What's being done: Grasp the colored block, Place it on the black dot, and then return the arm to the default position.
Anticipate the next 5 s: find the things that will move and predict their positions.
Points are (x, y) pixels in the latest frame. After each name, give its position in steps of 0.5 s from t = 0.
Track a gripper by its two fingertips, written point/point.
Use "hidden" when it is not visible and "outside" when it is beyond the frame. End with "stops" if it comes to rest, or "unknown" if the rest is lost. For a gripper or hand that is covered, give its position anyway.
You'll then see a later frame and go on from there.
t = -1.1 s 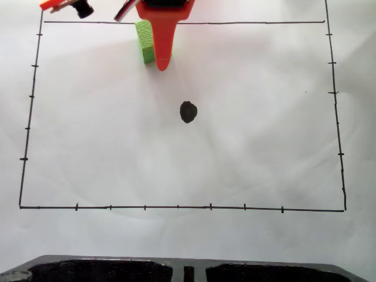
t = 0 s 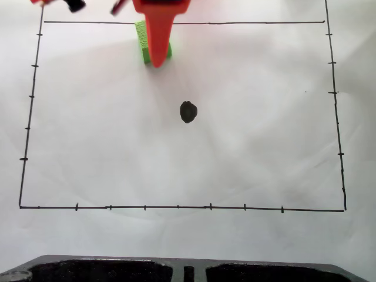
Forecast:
green textured block: (154, 40) (154, 40) (154, 40) (154, 40) (154, 40) (154, 40) (154, 40) (154, 40) (151, 39) (147, 54) (171, 92)
orange robot gripper: (157, 66)/(158, 60) (141, 33)/(143, 27) (135, 23)/(138, 18) (144, 37)/(144, 24) (154, 54)/(152, 32) (160, 56)/(152, 24) (162, 57)/(152, 24) (160, 55)/(152, 28) (155, 53)/(150, 28) (149, 68)/(146, 42) (172, 106)/(170, 79)

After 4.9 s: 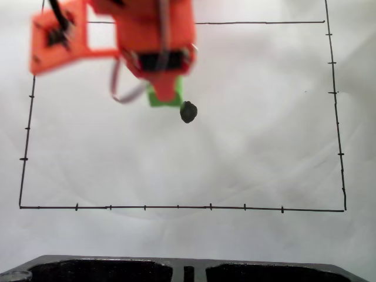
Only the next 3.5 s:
green textured block: (165, 86) (186, 106) (187, 107) stops
orange robot gripper: (166, 100)/(164, 73) (186, 122)/(185, 95) (188, 124)/(185, 93) (190, 126)/(185, 92) (190, 124)/(183, 85) (167, 59)/(158, 30) (150, 34)/(151, 24) (149, 56)/(150, 50)

